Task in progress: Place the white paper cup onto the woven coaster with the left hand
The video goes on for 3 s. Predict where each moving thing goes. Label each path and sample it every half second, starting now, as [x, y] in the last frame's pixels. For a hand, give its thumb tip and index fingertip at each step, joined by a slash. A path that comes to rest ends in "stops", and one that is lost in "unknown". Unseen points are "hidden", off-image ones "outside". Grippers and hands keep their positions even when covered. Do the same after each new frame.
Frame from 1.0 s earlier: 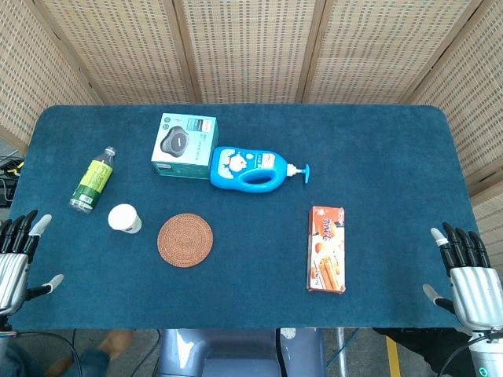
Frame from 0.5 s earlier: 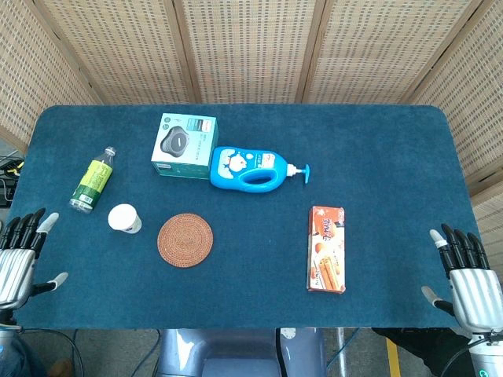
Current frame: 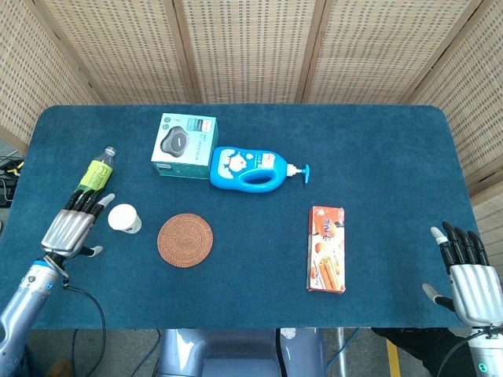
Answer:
white paper cup: [125, 218] [125, 218] [126, 219] [144, 222] [176, 234] [182, 236] [182, 236]
left robot hand: [101, 248]/[112, 196] [122, 235]/[138, 188] [127, 232]/[138, 199] [146, 236]/[158, 201] [174, 247]/[192, 214] [178, 251]/[200, 214] [160, 244]/[186, 196]

